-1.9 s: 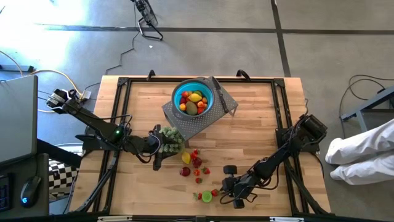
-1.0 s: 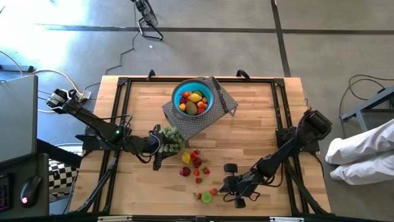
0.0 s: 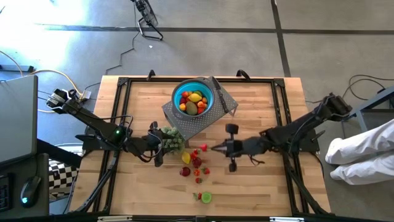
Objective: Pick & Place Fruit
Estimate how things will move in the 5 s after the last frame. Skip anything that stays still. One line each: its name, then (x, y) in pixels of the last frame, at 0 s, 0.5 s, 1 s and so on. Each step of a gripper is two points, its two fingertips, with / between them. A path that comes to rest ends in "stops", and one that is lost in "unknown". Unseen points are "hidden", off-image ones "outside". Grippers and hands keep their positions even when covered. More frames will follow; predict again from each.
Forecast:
red strawberry: (203, 147) (198, 122) (200, 99) (199, 96) (201, 98) (203, 100) stops
robot's left gripper: (175, 138)/(177, 147) (175, 138)/(177, 147) (174, 137)/(176, 147) (174, 137)/(176, 147) (174, 137)/(176, 147) (174, 137)/(176, 147) (174, 137)/(176, 147) (174, 137)/(176, 147) (175, 142)/(175, 152) (174, 145)/(175, 155) (174, 145)/(175, 155)
robot's right gripper: (212, 148)/(212, 148) (206, 124)/(206, 124) (207, 101)/(207, 101) (203, 96)/(203, 96) (208, 100)/(208, 100) (206, 101)/(207, 97) (207, 109)/(207, 107) (213, 136)/(213, 136) (215, 158)/(215, 158) (215, 172)/(215, 172) (210, 180)/(210, 180)

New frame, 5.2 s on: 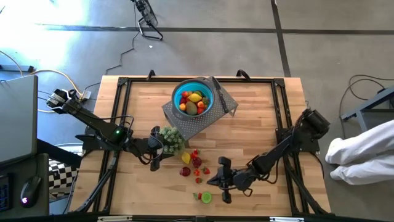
red strawberry: (198, 180) (198, 180) (198, 180) (198, 180) (198, 180) (198, 180) (198, 180) (198, 180) (198, 180) (197, 171) (195, 162)
robot's right gripper: (207, 183)/(207, 183) (205, 187)/(205, 187) (205, 185)/(205, 182) (206, 186)/(206, 176) (204, 185)/(205, 176) (202, 186)/(203, 177) (202, 184)/(203, 178) (202, 183)/(202, 178) (202, 182)/(202, 179) (202, 181)/(202, 181) (202, 176)/(202, 176)

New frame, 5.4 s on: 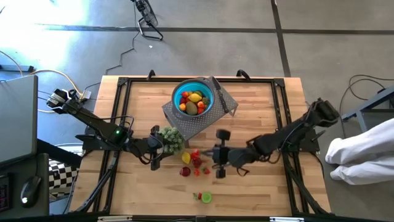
red strawberry: (194, 155) (192, 120) (190, 107) (189, 105) (188, 103) (187, 102) (185, 101) stops
robot's left gripper: (174, 144)/(174, 154) (174, 136)/(176, 146) (172, 127)/(175, 136) (172, 127)/(175, 136) (171, 126)/(175, 135) (171, 126)/(175, 135) (171, 126)/(175, 135) (171, 126)/(175, 135) (172, 127)/(175, 137) (173, 132)/(176, 141) (174, 138)/(176, 148)
robot's right gripper: (203, 153)/(203, 153) (197, 121)/(197, 121) (196, 108)/(196, 108) (196, 95)/(196, 94) (195, 98)/(195, 98) (192, 101)/(192, 101) (192, 99)/(192, 97) (192, 101)/(192, 98) (198, 117)/(198, 117) (206, 146)/(206, 146) (203, 172)/(203, 172)

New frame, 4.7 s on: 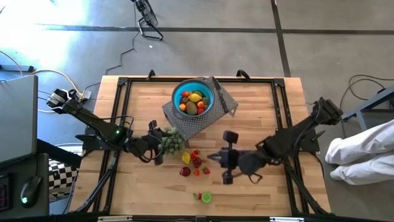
green lime half: (206, 197) hidden hidden hidden (206, 197) (206, 197) (206, 197) (206, 197) (205, 197) (205, 196) (202, 185)
robot's right gripper: (208, 156)/(208, 156) (198, 181)/(198, 181) (198, 192)/(198, 192) (203, 198)/(203, 194) (207, 201)/(207, 187) (208, 202)/(208, 189) (206, 203)/(206, 189) (206, 205)/(205, 191) (205, 203)/(204, 192) (204, 203)/(204, 193) (199, 193)/(199, 182)

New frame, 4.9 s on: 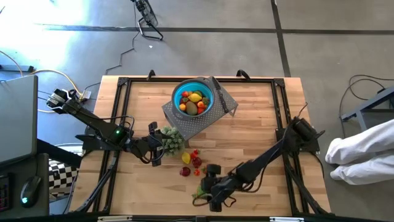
green lime half: (203, 191) (202, 159) (200, 126) (199, 94) (199, 98) (198, 102) (195, 100) stops
robot's left gripper: (173, 138)/(174, 148) (173, 138)/(174, 148) (173, 138)/(174, 148) (171, 129)/(174, 139) (170, 127)/(174, 136) (170, 127)/(174, 136) (170, 127)/(174, 136) (170, 127)/(174, 136) (171, 130)/(174, 139) (172, 135)/(174, 145) (173, 141)/(173, 150)
robot's right gripper: (201, 197)/(200, 186) (196, 167)/(197, 156) (194, 122)/(196, 111) (195, 99)/(198, 89) (196, 106)/(198, 97) (196, 107)/(198, 96) (199, 105)/(200, 95) (213, 111)/(213, 103) (224, 132)/(223, 127) (220, 154)/(220, 154) (207, 176)/(207, 176)

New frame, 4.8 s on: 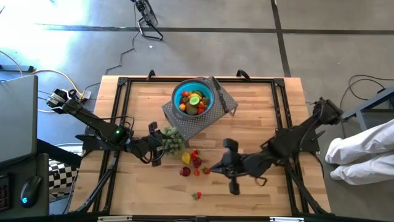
robot's right gripper: (210, 169)/(210, 169) (204, 182)/(204, 182) (198, 177)/(198, 177) (198, 175)/(198, 174) (199, 176)/(199, 167) (198, 177)/(198, 169) (198, 175)/(198, 170) (198, 173)/(198, 173) (197, 174)/(197, 174) (199, 175)/(199, 175) (203, 174)/(203, 174)

